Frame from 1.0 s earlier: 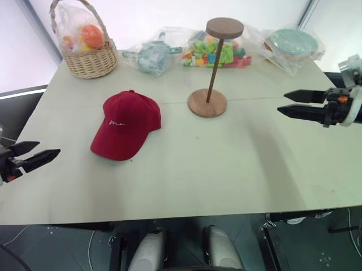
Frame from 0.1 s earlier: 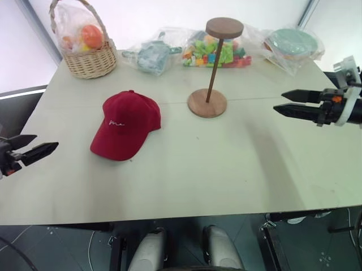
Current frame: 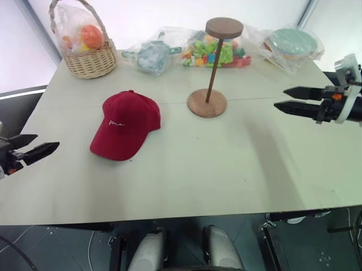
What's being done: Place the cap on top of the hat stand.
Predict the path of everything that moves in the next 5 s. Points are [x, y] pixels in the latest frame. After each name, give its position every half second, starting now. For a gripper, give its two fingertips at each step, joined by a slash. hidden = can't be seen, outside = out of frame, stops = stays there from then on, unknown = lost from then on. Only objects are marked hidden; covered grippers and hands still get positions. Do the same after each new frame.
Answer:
red baseball cap: [126, 125] [126, 125] [126, 125] [127, 124] [129, 123] [135, 121] [143, 119] [148, 99] [152, 27] hidden hidden
left gripper: [38, 135]/[59, 143] [43, 129]/[64, 145] [49, 123]/[68, 147] [73, 128]/[86, 152] [91, 133]/[99, 156] [107, 134]/[110, 155] [120, 131]/[119, 144] [127, 112]/[126, 117] [130, 42]/[128, 49] outside [199, 3]/[202, 4]
right gripper: [283, 91]/[274, 104] [263, 84]/[256, 97] [242, 77]/[238, 90] [243, 80]/[237, 93] [244, 82]/[236, 96] [245, 82]/[236, 95] [247, 80]/[237, 93] [251, 78]/[240, 91] [265, 69]/[252, 82] [270, 65]/[256, 78] [279, 62]/[264, 76]

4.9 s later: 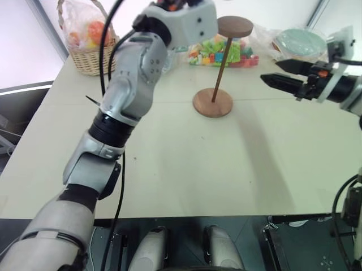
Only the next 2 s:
red baseball cap: hidden [244, 13] [238, 26] [228, 47] [226, 53]
left gripper: [195, 0]/[198, 0] [216, 17]/[217, 22] [224, 35]/[224, 42] [228, 43]/[222, 61] [225, 51]/[219, 77]
right gripper: [275, 63]/[260, 76] [294, 61]/[278, 75] [315, 54]/[299, 65] [320, 51]/[304, 61] [322, 52]/[305, 61]

